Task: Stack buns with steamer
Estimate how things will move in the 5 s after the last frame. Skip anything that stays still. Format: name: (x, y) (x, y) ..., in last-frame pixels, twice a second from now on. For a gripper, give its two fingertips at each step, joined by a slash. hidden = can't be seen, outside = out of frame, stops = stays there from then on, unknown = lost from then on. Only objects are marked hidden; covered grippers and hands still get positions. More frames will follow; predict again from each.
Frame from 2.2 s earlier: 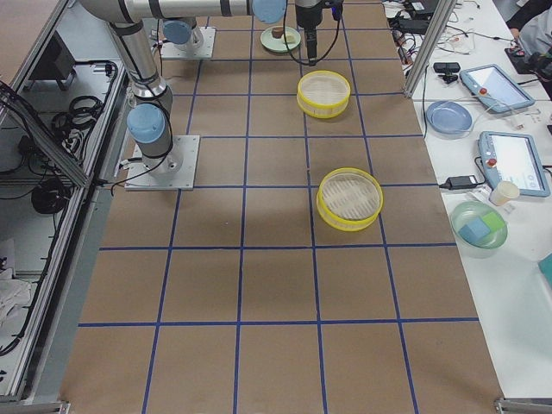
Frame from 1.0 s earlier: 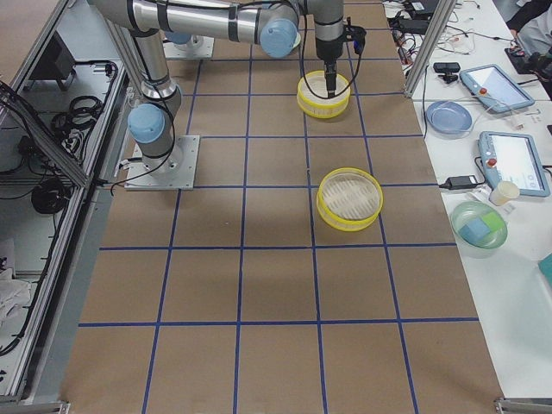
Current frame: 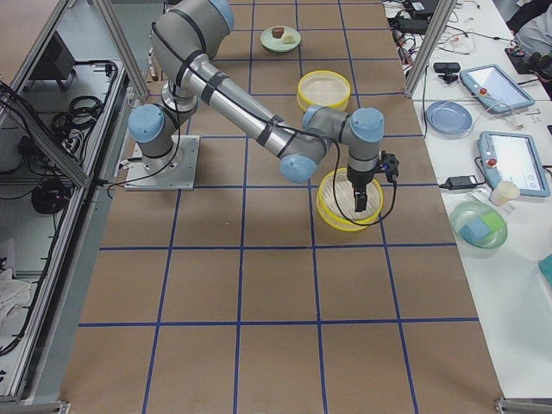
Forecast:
yellow steamer tier: (349, 199) (349, 199) (348, 199) (345, 200) (343, 199) (342, 190) (340, 169) (337, 147) (334, 126) (334, 120) (334, 116)
robot's left gripper: outside (290, 4)/(295, 14) (292, 20)/(296, 31) (291, 30)/(293, 41) (285, 35)/(286, 42) (286, 37)/(286, 38) (309, 25)/(309, 26) (329, 38)/(329, 38) (321, 62)/(321, 63) (317, 69)/(317, 70) (315, 70)/(317, 71)
robot's right gripper: (356, 189)/(358, 212) (351, 207)/(354, 230) (349, 218)/(352, 236) (348, 227)/(349, 232) (349, 225)/(349, 227) (347, 215)/(347, 217) (347, 196)/(347, 198) (342, 176)/(342, 178) (336, 147)/(336, 149) (335, 139)/(335, 140) (335, 134)/(336, 135)

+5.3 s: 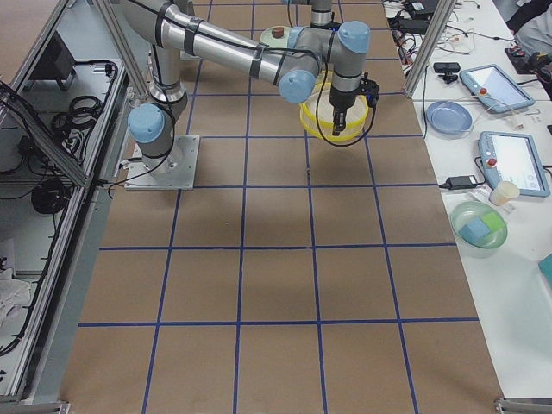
yellow steamer tier: (334, 113) (335, 106) (333, 94) (331, 82) (329, 76) (327, 79) stops
brown bun: (278, 32) (278, 32) hidden hidden hidden hidden hidden hidden hidden (298, 13) (303, 8)
robot's left gripper: (314, 67)/(319, 71) (321, 47)/(328, 54) (319, 9)/(324, 18) (300, 8)/(306, 17) (285, 18)/(290, 28) (278, 20)/(283, 31) (277, 25)/(281, 35) (277, 31)/(281, 38) (280, 32)/(282, 34) (297, 16)/(298, 18) (305, 5)/(306, 6)
robot's right gripper: (336, 133)/(336, 135) (336, 126)/(336, 127) (330, 96)/(330, 98) (328, 90)/(327, 92) (325, 93)/(324, 94) (323, 97)/(322, 98) stops

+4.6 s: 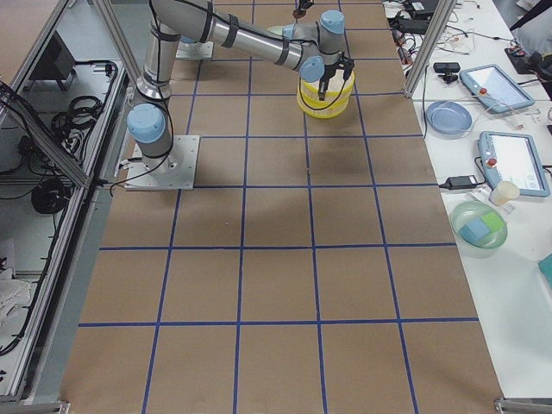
brown bun: (298, 13) (304, 7) (310, 2) hidden hidden (323, 55) (320, 67) (319, 72) stops
robot's left gripper: (299, 13)/(300, 15) (307, 4)/(307, 5) (311, 1)/(312, 2) (321, 14)/(322, 15) (322, 38)/(324, 38) (324, 54)/(325, 54) (324, 56)/(328, 59) (323, 47)/(332, 53) (323, 14)/(330, 23) outside/(314, 6) outside
robot's right gripper: (322, 99)/(321, 100) (321, 99)/(321, 101) (324, 92)/(322, 100) (325, 76)/(324, 89) (312, 58)/(311, 76) (305, 51)/(306, 69) (303, 50)/(305, 67) stops

